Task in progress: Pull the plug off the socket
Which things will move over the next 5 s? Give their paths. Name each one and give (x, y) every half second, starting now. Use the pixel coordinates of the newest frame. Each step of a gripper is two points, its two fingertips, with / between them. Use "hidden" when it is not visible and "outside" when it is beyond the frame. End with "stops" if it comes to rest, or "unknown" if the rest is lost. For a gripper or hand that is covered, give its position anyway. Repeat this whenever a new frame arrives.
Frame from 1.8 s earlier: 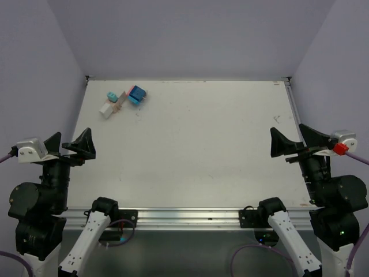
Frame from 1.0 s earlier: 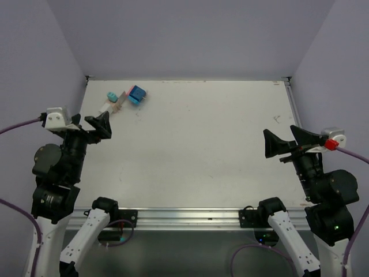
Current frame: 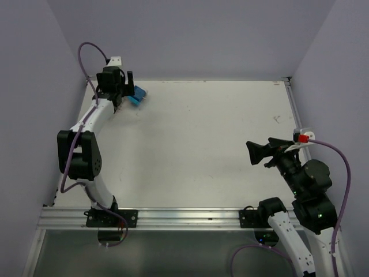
pink cube socket: (114, 105) (114, 105) (114, 106) (115, 108) (115, 109) (115, 109) (115, 112) (119, 120) (141, 134) (171, 145) (191, 153)
white block plug: hidden (106, 111) (108, 113) (110, 115) (112, 117) (111, 117) (112, 119) (116, 127) (140, 142) (171, 155) (193, 163)
robot's left gripper: (109, 89)/(129, 88) (101, 92)/(119, 90) (105, 102)/(122, 101) (107, 110)/(122, 108) (104, 110)/(122, 107) (104, 105)/(120, 103) (107, 106)/(119, 105) (108, 117)/(120, 115) (138, 135)/(151, 132) (177, 147)/(189, 144) (184, 156)/(201, 152)
robot's right gripper: (248, 141)/(269, 137) (243, 141)/(262, 138) (242, 139)/(262, 137) (242, 140)/(262, 137) (243, 140)/(262, 137) (243, 140)/(262, 137) (242, 140)/(262, 137) (243, 142)/(262, 138) (244, 146)/(263, 142) (243, 151)/(262, 146) (241, 154)/(260, 149)

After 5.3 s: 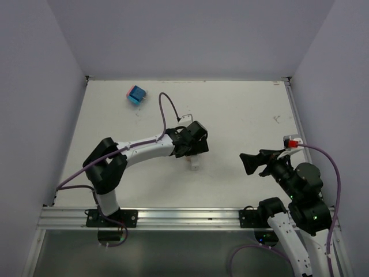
pink cube socket: (193, 153) (193, 153) (193, 153) (193, 153) (193, 153) (192, 153) (191, 154) (185, 157) (181, 156) (180, 157) (178, 158)
teal plug: hidden (194, 145) (194, 145) (194, 145) (194, 145) hidden hidden hidden (190, 150) (189, 150) (187, 152)
white block plug: (195, 163) (195, 162) (195, 162) (195, 162) (195, 162) (195, 162) (194, 163) (190, 166) (187, 166) (186, 167) (184, 169)
white flat plug: hidden hidden (193, 139) hidden hidden hidden hidden (187, 144) (184, 143) (183, 144) (180, 145)
robot's left gripper: (185, 153)/(204, 149) (182, 137)/(203, 135) (151, 149)/(168, 144) (145, 159)/(161, 153) (146, 164)/(162, 159) (151, 164)/(166, 157) (162, 160)/(176, 154) (169, 159)/(183, 152) (170, 161)/(184, 154) (173, 160)/(185, 156) (173, 160)/(183, 156)
robot's right gripper: (241, 153)/(260, 149) (232, 152)/(251, 151) (218, 148)/(236, 147) (186, 140)/(206, 136) (189, 144)/(204, 141) (190, 145)/(199, 143) (189, 147)/(197, 146) (188, 149)/(196, 150) (187, 149)/(194, 151) stops

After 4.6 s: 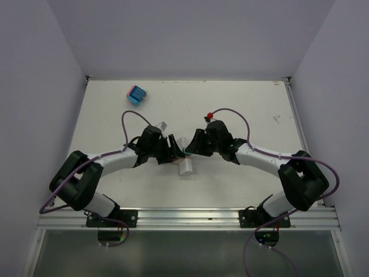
pink cube socket: (180, 157) (177, 159) (174, 160) (175, 157) (177, 155) (177, 153) (176, 151) (164, 153) (158, 155) (159, 157) (164, 159)
teal plug: (189, 151) (186, 153) (184, 154) (184, 153) (187, 151) (188, 149) (188, 147) (193, 145) (204, 140) (206, 135) (200, 134)
white block plug: (186, 167) (183, 169) (180, 170) (180, 168) (181, 167) (181, 165) (180, 163) (168, 165) (161, 167) (160, 170) (162, 171)
white flat plug: (182, 144) (179, 146) (177, 146) (177, 144) (179, 142) (180, 140) (179, 138) hidden (159, 147) (161, 148) (167, 149)
robot's left gripper: (174, 160)/(184, 156) (172, 160)/(182, 157) (166, 162)/(177, 157) (166, 160)/(176, 156) (167, 159)/(178, 155) (168, 156)/(178, 153) (167, 154)/(177, 150) (153, 157)/(165, 153) (150, 158)/(162, 154) (149, 159)/(161, 157) (154, 159)/(166, 158)
robot's right gripper: (186, 150)/(193, 152) (186, 152)/(192, 153) (183, 152)/(189, 154) (184, 151)/(189, 153) (187, 150)/(193, 152) (189, 148)/(194, 151) (188, 146)/(194, 148) (190, 142)/(196, 145) (197, 143)/(203, 146) (203, 131)/(208, 134) (197, 129)/(202, 132)

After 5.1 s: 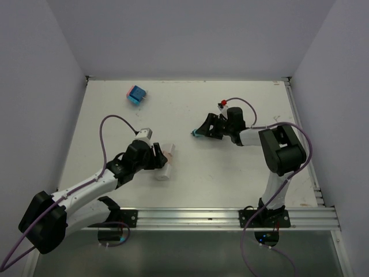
white block plug: (163, 172) (162, 174) (163, 173) (167, 171) stops
white flat plug: (169, 149) (170, 151) (170, 151) (166, 148) (165, 147) (163, 146) (161, 147) (160, 147) (160, 146) stops
robot's right gripper: (196, 132)/(205, 134) (197, 143)/(210, 143) (175, 159)/(188, 161) (168, 168)/(180, 171) (167, 168)/(172, 169) (168, 170)/(173, 170) stops

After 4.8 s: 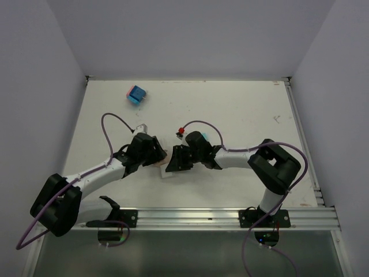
pink cube socket: (163, 158) (163, 158) (164, 158) (164, 158) (165, 158) (166, 159) (164, 158) (154, 158) (150, 158) stops
white block plug: (168, 170) (169, 171) (170, 171) (171, 170) (171, 170) (172, 171) (171, 169) (163, 166) (160, 164) (162, 164) (163, 165)
robot's left gripper: (153, 157)/(164, 153) (154, 157)/(166, 154) (155, 156)/(166, 153) (155, 156)/(166, 152) (156, 155)/(167, 151) (157, 155)/(168, 152) (157, 156)/(167, 152) (144, 158)/(153, 150) stops
robot's right gripper: (167, 172)/(171, 171) (169, 173)/(173, 172) (170, 173)/(174, 172) (170, 172)/(175, 171) (172, 173)/(176, 172) (173, 174)/(177, 173) (173, 172)/(177, 170) (165, 177)/(172, 175) (164, 174)/(174, 173) (158, 163)/(168, 164) (156, 162)/(164, 163)

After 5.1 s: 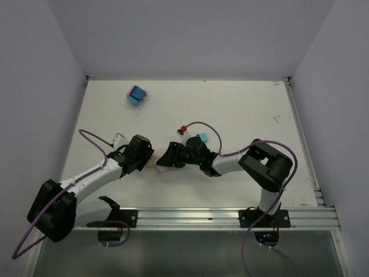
pink cube socket: (150, 159) (152, 157) (149, 155) (144, 152) (147, 150) (154, 155) (159, 160) (165, 165) (171, 164) (174, 161) (175, 162)
white block plug: (163, 165) (165, 164) (169, 167) (183, 164) (207, 148) (213, 136) (212, 132) (213, 132) hidden hidden hidden
white flat plug: hidden hidden hidden hidden hidden (158, 141) (165, 148) (173, 154) (181, 153) (183, 150) (184, 151)
robot's left gripper: (144, 161)/(151, 150) (144, 160)/(151, 150) (145, 156)/(153, 146) (133, 153)/(142, 144) (138, 147)/(149, 142) (146, 150)/(158, 150) (152, 155)/(163, 157) (159, 158)/(169, 162) (166, 157)/(176, 163) (169, 151)/(179, 157) (169, 152)/(178, 159)
robot's right gripper: (157, 163)/(163, 163) (160, 163)/(164, 163) (164, 163)/(168, 163) (175, 172)/(179, 172) (210, 144)/(214, 146) (210, 131)/(214, 134) (209, 127)/(220, 134) (217, 131)/(230, 138) (183, 147)/(194, 153) (175, 148)/(182, 153) (176, 149)/(180, 151)

